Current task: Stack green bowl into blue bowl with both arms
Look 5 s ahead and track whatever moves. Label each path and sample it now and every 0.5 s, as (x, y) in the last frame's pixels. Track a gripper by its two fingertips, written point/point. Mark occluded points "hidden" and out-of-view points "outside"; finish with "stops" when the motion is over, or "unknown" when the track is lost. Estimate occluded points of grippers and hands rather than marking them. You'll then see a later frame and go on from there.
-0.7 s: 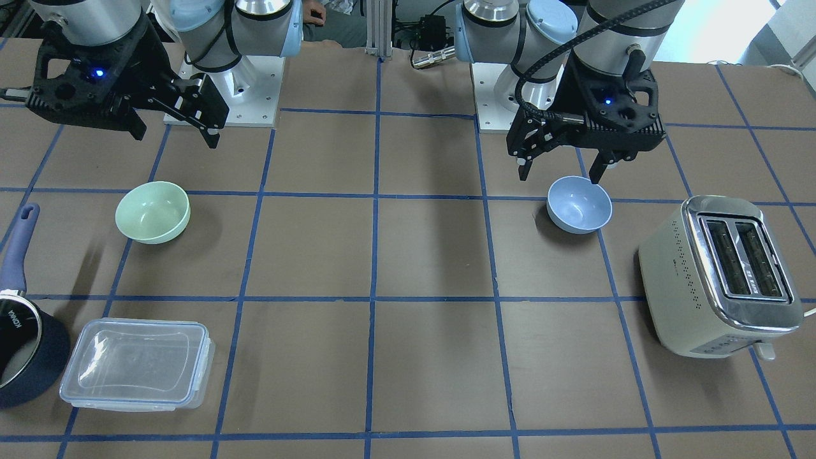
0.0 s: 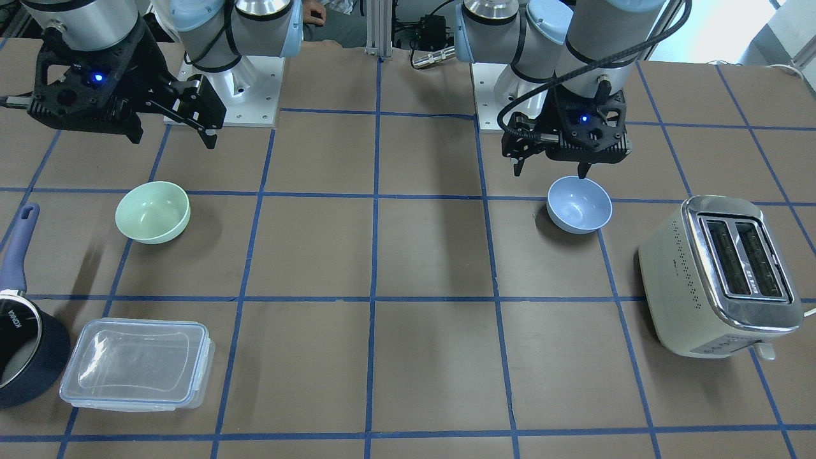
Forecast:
green bowl: (153, 212) (153, 212) (153, 212) (153, 212) (153, 212) (155, 215) (164, 225) (182, 237) (220, 249) (257, 261) (302, 278)
blue bowl: (579, 205) (579, 205) (579, 205) (579, 205) (584, 206) (564, 222) (491, 248) (422, 274) (397, 296) (371, 318) (371, 317)
robot's left gripper: (580, 176)/(521, 174) (604, 176)/(556, 183) (588, 202)/(547, 205) (569, 206)/(532, 207) (562, 209)/(546, 209) (542, 219)/(539, 219) (450, 247)/(448, 247) (384, 278)/(382, 278) (358, 296)/(355, 296) (386, 297)/(351, 302) (497, 280)/(441, 284)
robot's right gripper: (212, 144)/(144, 139) (158, 152)/(91, 153) (115, 185)/(59, 185) (132, 206)/(84, 207) (140, 219)/(103, 218) (128, 219)/(124, 219) (129, 224)/(126, 224) (156, 240)/(153, 240) (211, 249)/(209, 249) (226, 259)/(224, 258) (289, 276)/(286, 276)

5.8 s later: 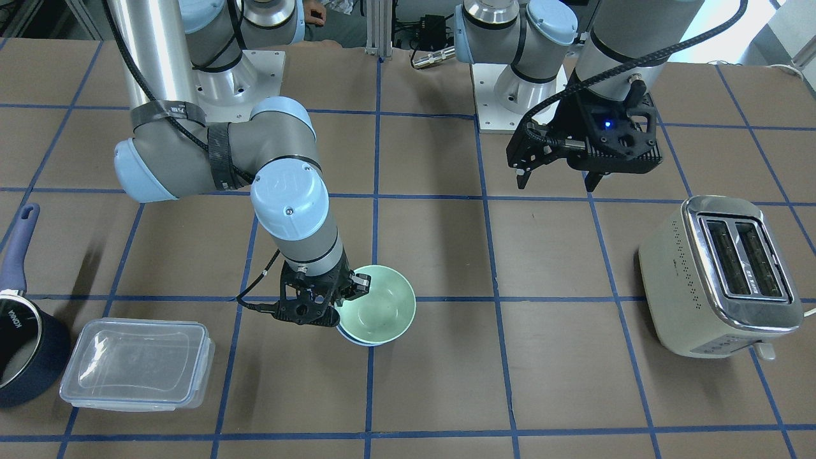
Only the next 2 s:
robot's right gripper: (340, 300)/(337, 299) (340, 302)/(329, 301) (318, 273)/(267, 266) (251, 197)/(185, 190) (208, 163)/(138, 160)

